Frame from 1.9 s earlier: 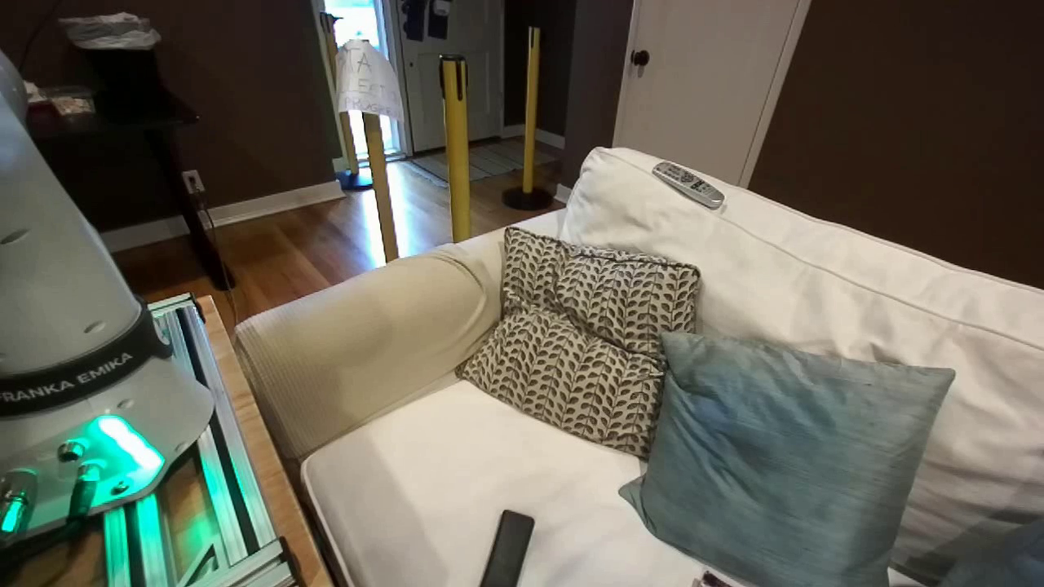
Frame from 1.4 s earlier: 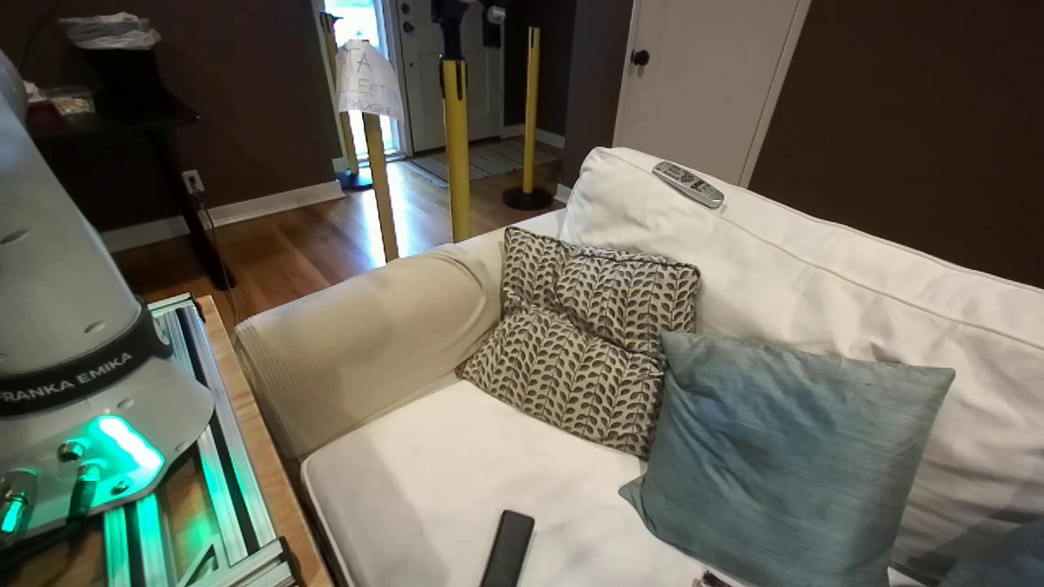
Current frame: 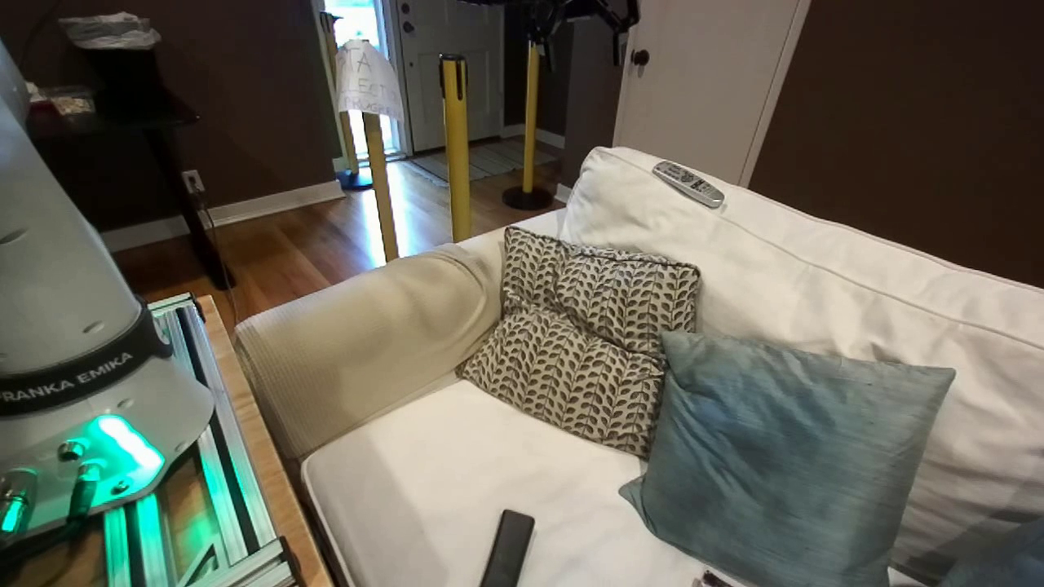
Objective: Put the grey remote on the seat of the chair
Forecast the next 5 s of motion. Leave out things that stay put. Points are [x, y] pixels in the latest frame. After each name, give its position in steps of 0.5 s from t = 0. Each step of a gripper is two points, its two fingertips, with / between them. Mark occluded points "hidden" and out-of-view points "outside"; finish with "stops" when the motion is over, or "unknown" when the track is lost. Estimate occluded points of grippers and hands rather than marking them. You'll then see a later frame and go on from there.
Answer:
gripper: [617, 65]/[556, 74] [643, 65]/[581, 78] [682, 82]/[622, 102] [697, 100]/[641, 120] [700, 109]/[649, 131] [697, 121]/[651, 145] [697, 133]/[656, 159] [701, 138]/[662, 165] [702, 136]/[663, 163] [699, 140]/[662, 168] [696, 150]/[662, 178]

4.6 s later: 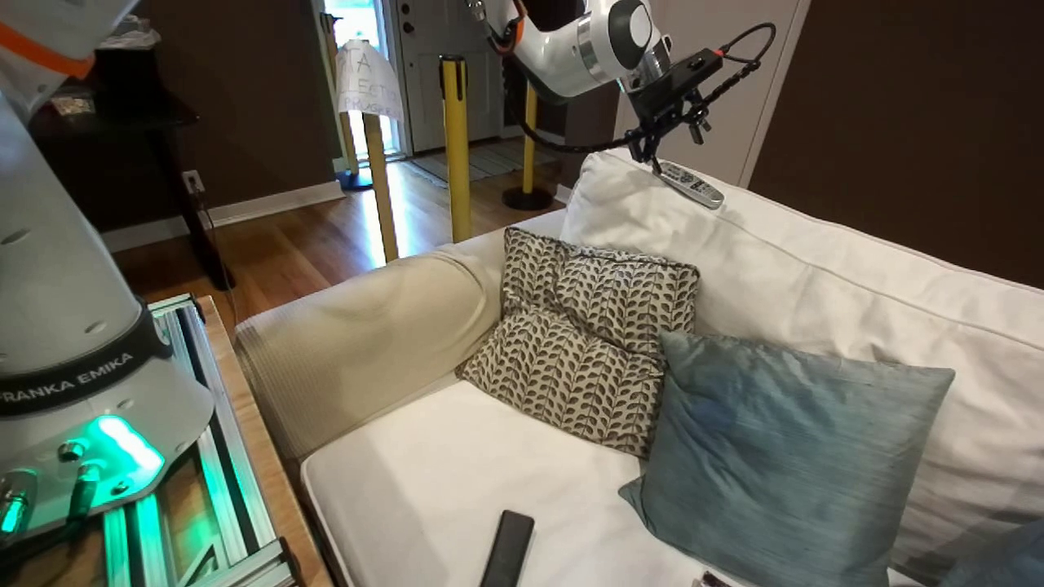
grey remote control: [688, 184] [688, 184] [688, 184] [688, 184] [689, 185] [689, 188] [688, 189] [686, 192] [681, 209] [677, 232] [677, 232]
gripper: [698, 143]/[661, 171] [696, 151]/[662, 180] [696, 161]/[664, 188] [698, 167]/[666, 194] [696, 176]/[674, 197] [691, 182]/[683, 191] [700, 169]/[680, 189] [697, 166]/[670, 194] [692, 175]/[667, 198] [694, 185]/[675, 202] [717, 178]/[679, 200]

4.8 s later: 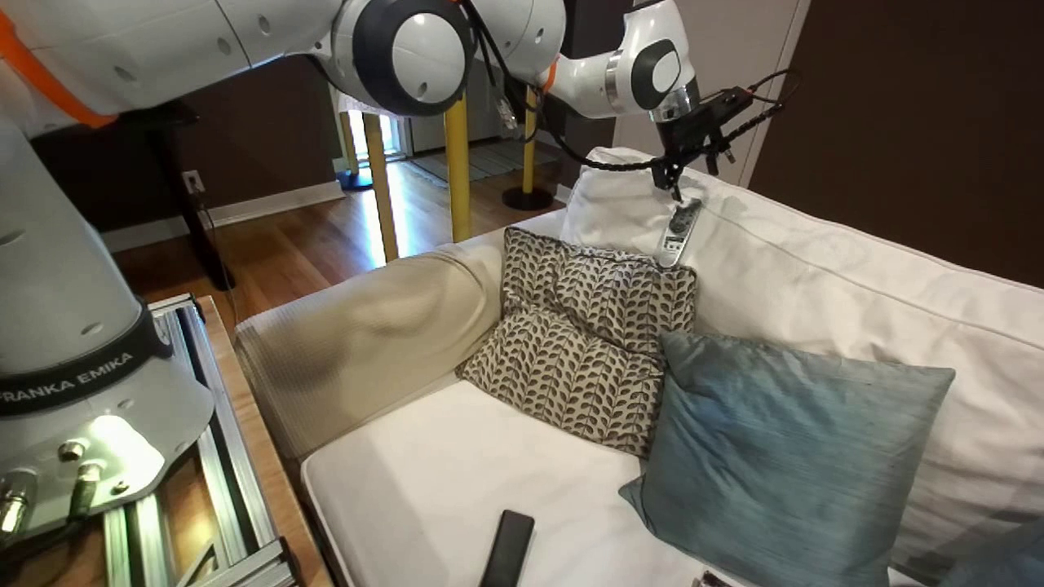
grey remote control: [677, 232] [677, 232] [677, 232] [677, 232] [677, 230] [677, 227] [677, 223] [655, 228] [633, 236] [609, 270] [602, 285]
gripper: [713, 175]/[680, 199] [712, 186]/[670, 203] [712, 191]/[667, 203] [706, 206]/[662, 213] [697, 216]/[672, 219] [705, 215]/[682, 215] [710, 208]/[688, 207] [688, 202]/[667, 200] [660, 218]/[637, 218] [626, 257]/[601, 257] [628, 255]/[602, 255]

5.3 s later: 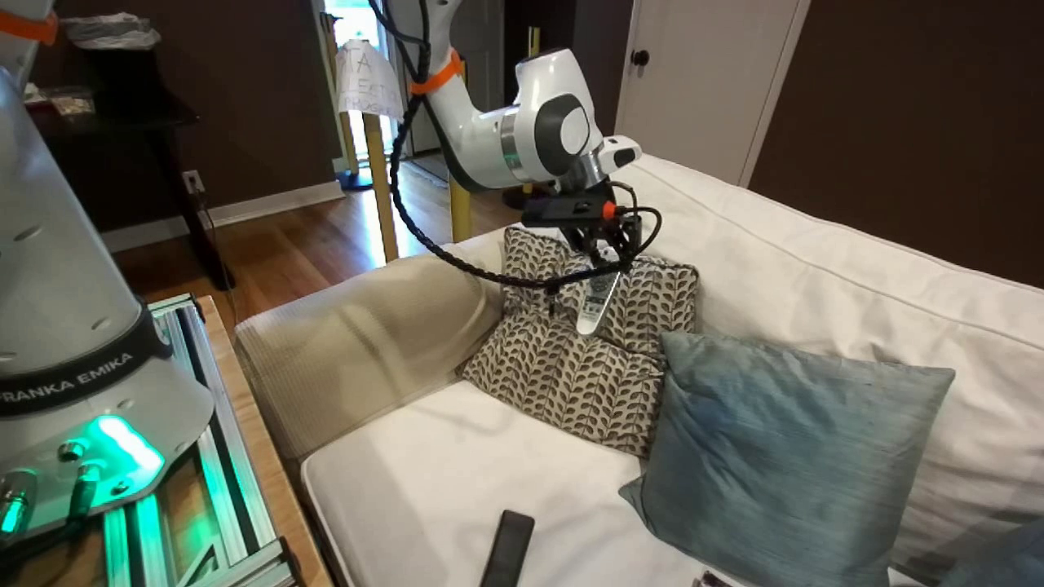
grey remote control: [600, 292] [589, 355] [595, 396] [588, 448] [581, 504] [584, 524] [581, 548] stops
gripper: [626, 271]/[600, 270] [621, 341]/[595, 334] [622, 375]/[594, 370] [615, 421]/[587, 415] [612, 474]/[582, 467] [615, 497]/[586, 488] [611, 520]/[580, 510] [628, 523]/[577, 507] [656, 505]/[601, 488] [654, 453]/[600, 430] [646, 424]/[591, 394]

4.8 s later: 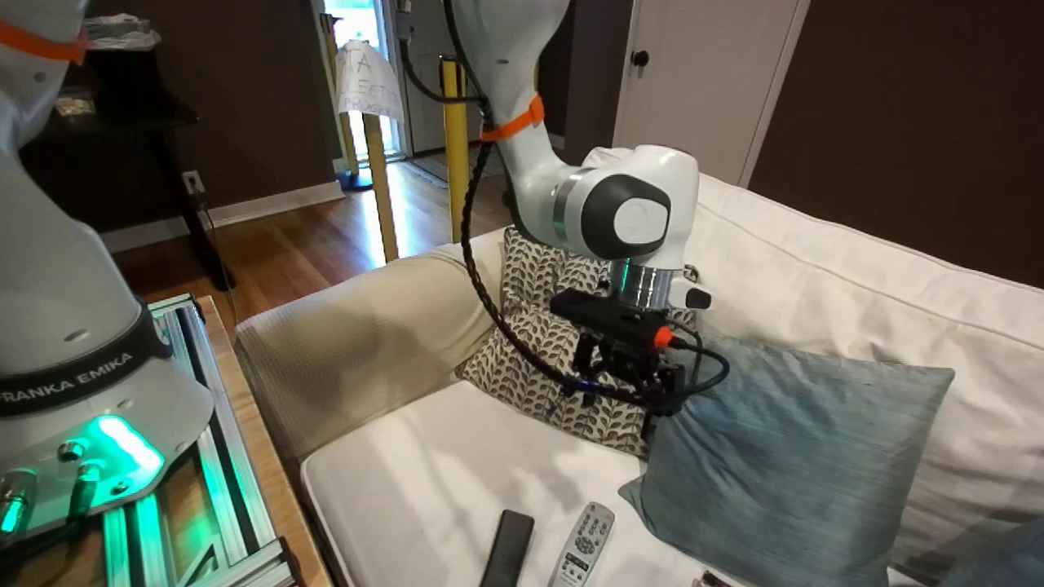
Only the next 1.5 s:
gripper: [645, 435]/[591, 407] [651, 407]/[596, 377] [659, 395]/[602, 366] [659, 395]/[602, 366]

